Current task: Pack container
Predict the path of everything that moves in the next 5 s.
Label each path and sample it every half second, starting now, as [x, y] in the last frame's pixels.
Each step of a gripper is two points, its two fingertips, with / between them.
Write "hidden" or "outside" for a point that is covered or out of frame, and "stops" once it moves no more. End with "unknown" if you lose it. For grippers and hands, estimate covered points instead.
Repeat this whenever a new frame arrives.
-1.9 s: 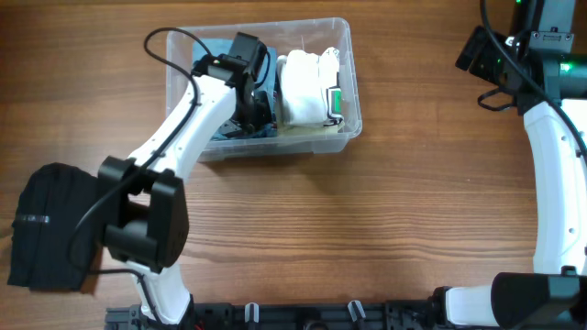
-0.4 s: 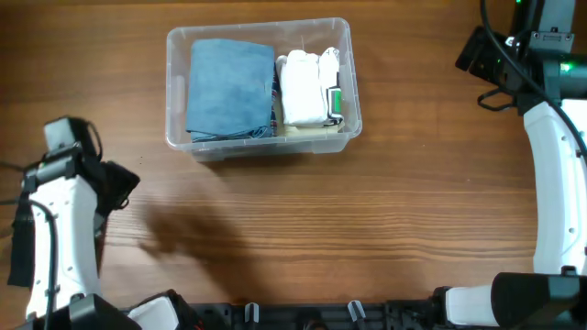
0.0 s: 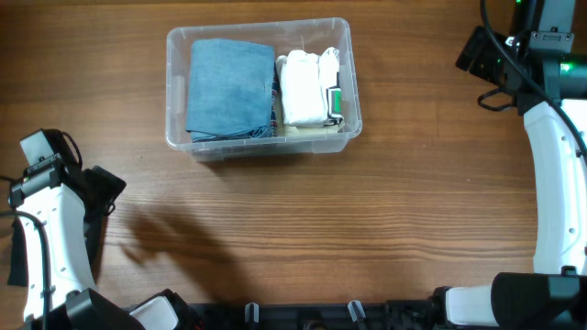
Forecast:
folded black garment: [57, 227] [57, 227] hidden [59, 225] [121, 180] [183, 135] [246, 90] [262, 84] [284, 76] [318, 66] [329, 64]
robot's left gripper: [82, 228]/[112, 193] [68, 230]/[116, 202] [54, 232]/[105, 218] [77, 212]/[81, 212] [116, 163]/[117, 162] [125, 117]/[126, 116] [239, 77]/[240, 77] [277, 63]/[278, 63] [304, 54]/[305, 54] [314, 40]/[314, 40] [317, 53]/[317, 53]

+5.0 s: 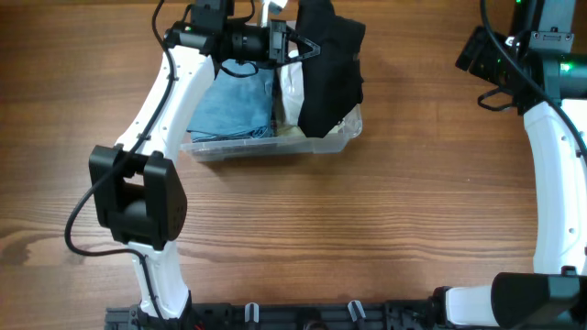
folded black garment: [329, 64] [314, 67] [307, 68] [300, 72] [302, 77] stops
robot's left gripper: [317, 53]/[317, 53] [288, 57]/[301, 51] [259, 48]/[284, 41] [292, 42]/[306, 45] [298, 57]/[305, 59] [298, 60]/[311, 64] [279, 61]/[324, 76] [249, 93]/[296, 104] [112, 53]/[181, 58] [141, 147]/[197, 157] [162, 164]/[213, 175]

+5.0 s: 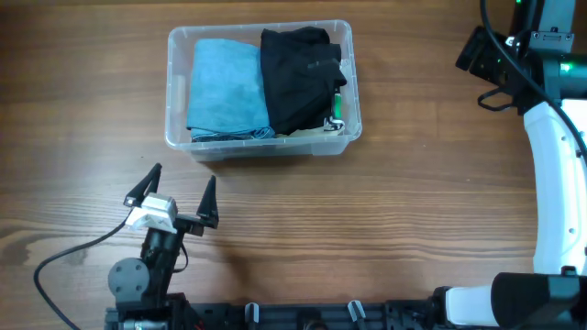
robot's right gripper: [473, 49]/[528, 70] [473, 49]/[528, 70] [473, 49]/[528, 70] [499, 82]/[566, 106] [428, 120]/[488, 112] [405, 163]/[460, 148] [394, 172]/[446, 158] [395, 174]/[445, 163] stops

